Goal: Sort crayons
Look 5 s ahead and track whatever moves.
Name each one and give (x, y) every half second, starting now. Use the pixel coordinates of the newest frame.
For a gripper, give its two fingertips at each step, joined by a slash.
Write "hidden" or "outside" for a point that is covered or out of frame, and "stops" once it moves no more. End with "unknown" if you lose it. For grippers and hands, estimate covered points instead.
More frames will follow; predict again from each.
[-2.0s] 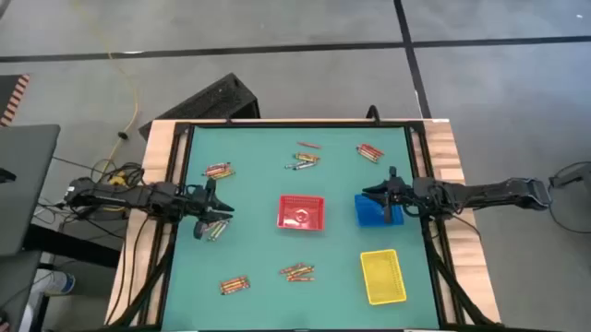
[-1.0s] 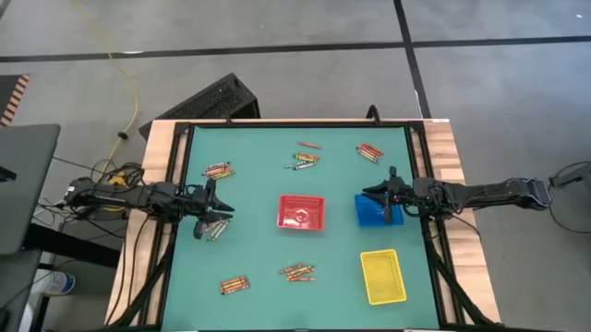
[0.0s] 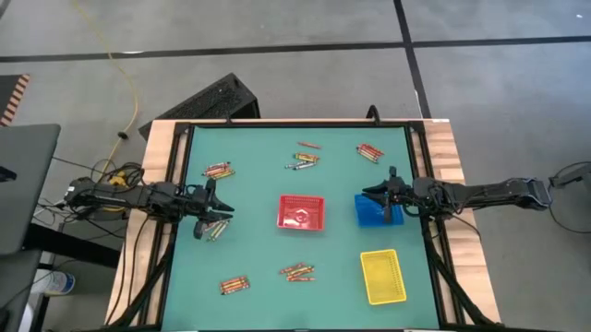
robot's left gripper: (234, 211)/(233, 216) (234, 208)/(233, 212) (233, 184)/(233, 187) (237, 174)/(239, 178) (239, 163)/(242, 167) (240, 162)/(242, 166) (240, 162)/(241, 166) (240, 164)/(241, 168) (241, 168)/(242, 172) stops
robot's right gripper: (362, 193)/(363, 189) (362, 193)/(363, 189) (367, 168)/(369, 164) (364, 150)/(366, 146) (371, 143)/(373, 141) (381, 153)/(385, 148) (383, 155)/(386, 149) (383, 156)/(384, 152) (382, 146)/(382, 146) (375, 145)/(375, 145) (372, 185)/(372, 185)

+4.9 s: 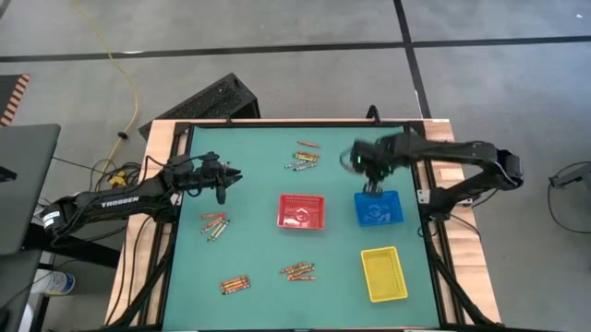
robot's right gripper: (370, 174)/(370, 174) (378, 213)/(378, 213) (391, 209)/(391, 209) (395, 209)/(396, 204) (363, 211)/(363, 207) (338, 219)/(337, 214) stops

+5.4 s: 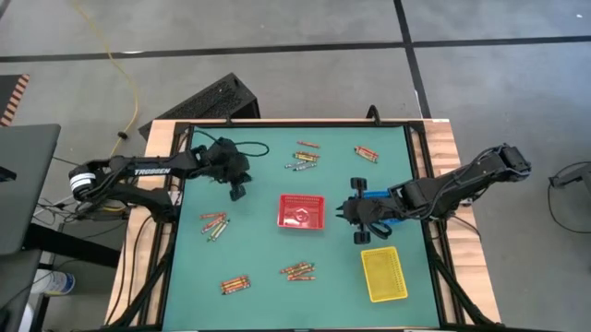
robot's left gripper: (251, 178)/(252, 178) (279, 192)/(279, 193) (296, 206)/(296, 206) (309, 211)/(309, 212) (308, 210)/(308, 211) (308, 205)/(307, 212) (281, 190)/(281, 199) (249, 184)/(251, 193) (232, 223)/(233, 231) (242, 267)/(239, 276) (244, 283)/(240, 293)
robot's right gripper: (337, 215)/(337, 210) (337, 215)/(337, 210) (337, 214)/(337, 210) (341, 221)/(341, 216) (341, 221)/(341, 217) (341, 221)/(341, 217) (340, 217)/(341, 213) (341, 216)/(341, 211) (334, 206)/(335, 202) (331, 212)/(331, 208) (322, 240)/(322, 235)

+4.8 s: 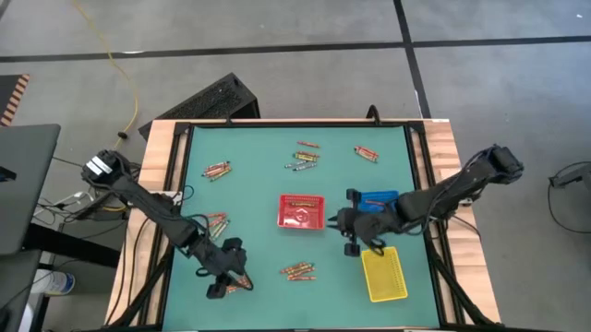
reddish-brown crayon: (233, 280) (233, 280) (233, 280) (233, 280) (233, 280) (233, 280) (233, 280) (234, 276) (234, 268) (233, 262) (233, 257)
yellow crayon: (234, 283) (234, 283) (234, 283) (234, 283) (234, 283) (234, 283) (234, 282) (235, 281) hidden hidden (234, 262)
robot's left gripper: (243, 277)/(240, 287) (244, 276)/(241, 287) (243, 291)/(239, 301) (241, 289)/(238, 299) (239, 289)/(237, 299) (239, 289)/(236, 300) (236, 289)/(233, 299) (240, 279)/(237, 289) (243, 297)/(239, 307) (244, 294)/(241, 304) (240, 286)/(238, 297)
robot's right gripper: (328, 226)/(328, 222) (320, 257)/(319, 252) stops

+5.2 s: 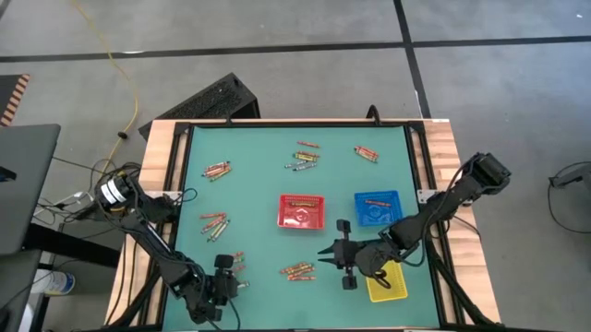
grey crayon: (236, 287) (243, 280) (250, 273) (256, 269) (261, 267) (264, 267) (266, 267) hidden hidden hidden hidden
robot's left gripper: (239, 285)/(237, 294) (240, 284)/(240, 285) (254, 262)/(254, 263) (262, 269)/(262, 269) (266, 267)/(266, 268) (269, 267)/(268, 268) (271, 257)/(270, 265) (269, 248)/(269, 258) (270, 245)/(270, 255) (270, 249)/(269, 259) (267, 253)/(266, 263)
robot's right gripper: (319, 260)/(319, 255) (319, 260)/(319, 255) (295, 266)/(294, 261) (271, 274)/(268, 259) (269, 278)/(265, 257) (267, 267)/(266, 262) (277, 273)/(277, 272) (345, 282)/(345, 281) (376, 271)/(376, 270) (382, 274)/(384, 270) (366, 273)/(367, 267)

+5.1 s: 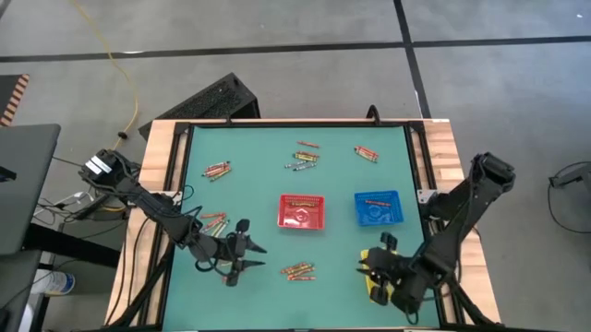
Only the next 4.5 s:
red-orange crayon: (293, 267) (293, 267) (293, 267) (292, 266) (290, 264) (291, 263) (294, 257) (301, 236) (320, 229) (357, 214)
robot's left gripper: (267, 253)/(266, 263) (286, 264)/(285, 274) (286, 263)/(286, 272) (283, 264)/(283, 273) (283, 265)/(282, 274) (283, 260)/(284, 267) (286, 256)/(286, 257) (295, 233)/(295, 234) (308, 227)/(308, 229) (353, 212)/(353, 213)
robot's right gripper: (359, 270)/(360, 263) (341, 261)/(342, 254) (335, 260)/(337, 253) (332, 256)/(334, 249) (332, 256)/(334, 250) (331, 257)/(333, 250) (331, 259)/(332, 252) (332, 260)/(333, 253) (332, 258)/(334, 251) (358, 241)/(361, 234)

